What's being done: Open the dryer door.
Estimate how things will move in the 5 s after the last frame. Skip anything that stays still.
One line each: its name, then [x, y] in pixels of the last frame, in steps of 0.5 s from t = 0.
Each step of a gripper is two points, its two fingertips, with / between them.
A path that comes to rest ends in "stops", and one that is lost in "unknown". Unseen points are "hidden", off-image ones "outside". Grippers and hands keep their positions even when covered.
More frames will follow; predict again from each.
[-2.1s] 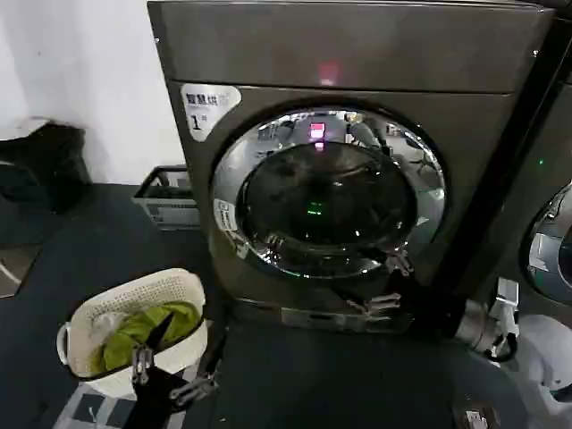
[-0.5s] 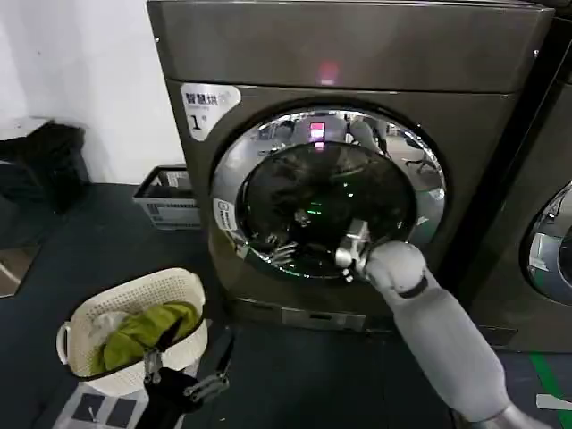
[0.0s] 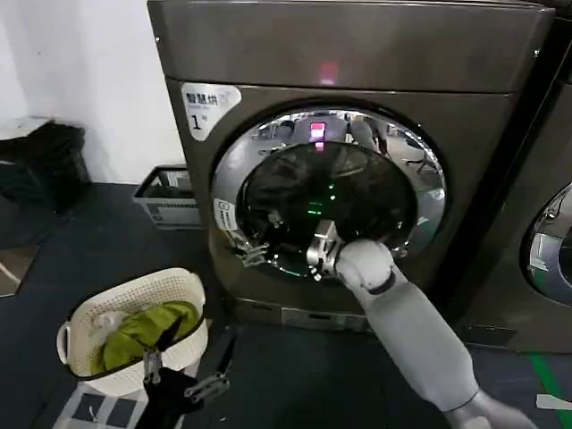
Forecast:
round dryer door with chrome rim: [328, 193] [328, 193] [326, 199] [325, 214] [324, 229] [329, 246] [334, 255] [336, 260] [345, 272] [388, 295] [458, 308]
left gripper: [182, 316]/[235, 333] [182, 316]/[235, 333] [177, 314]/[229, 328] [155, 291]/[202, 306] [132, 269]/[176, 283] [133, 247]/[172, 263] [178, 231]/[212, 251] [220, 226]/[248, 252] [259, 237]/[283, 271] [301, 261]/[326, 303] [349, 280]/[375, 328]
right gripper: [239, 213]/[221, 248] [231, 211]/[214, 247] [228, 225]/[209, 264] [236, 253]/[223, 303] [245, 280]/[237, 341] [258, 310]/[255, 381] [291, 324]/[291, 397] [352, 316]/[347, 384] [439, 298]/[429, 350] [512, 293]/[494, 334] outside

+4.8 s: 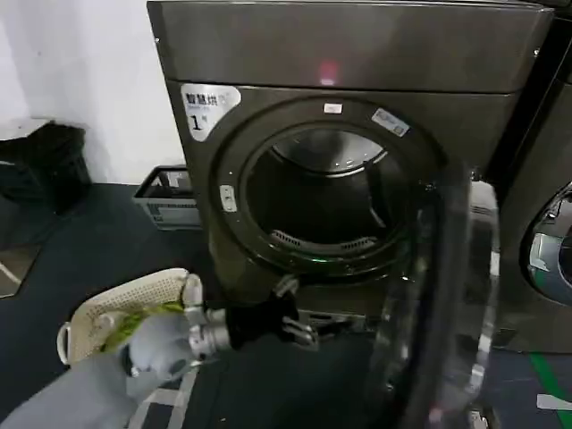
round dryer door with chrome rim: [435, 308] [491, 308] [519, 300] [533, 285] [537, 270] [538, 265] stops
left gripper: [325, 277]/[352, 324] [386, 285]/[410, 335] [447, 289]/[475, 343] [500, 286]/[533, 340] [524, 278]/[560, 330] [525, 277]/[562, 332] [497, 267]/[530, 322] [448, 258]/[472, 317] [365, 262]/[378, 324] [280, 279]/[285, 337] [194, 295]/[193, 349]

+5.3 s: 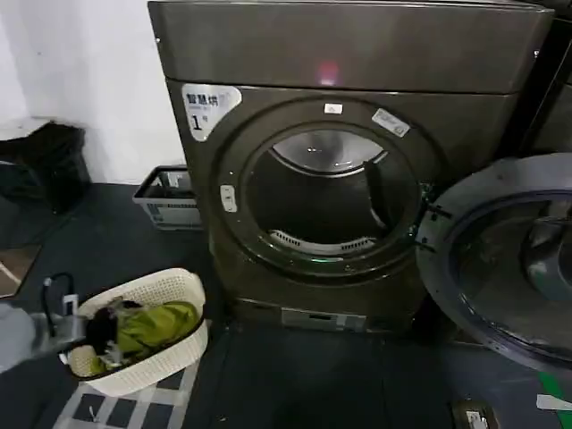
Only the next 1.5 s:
left gripper: [143, 306]/[137, 357] [107, 307]/[100, 355] [97, 310]/[92, 355] [97, 309]/[92, 355]

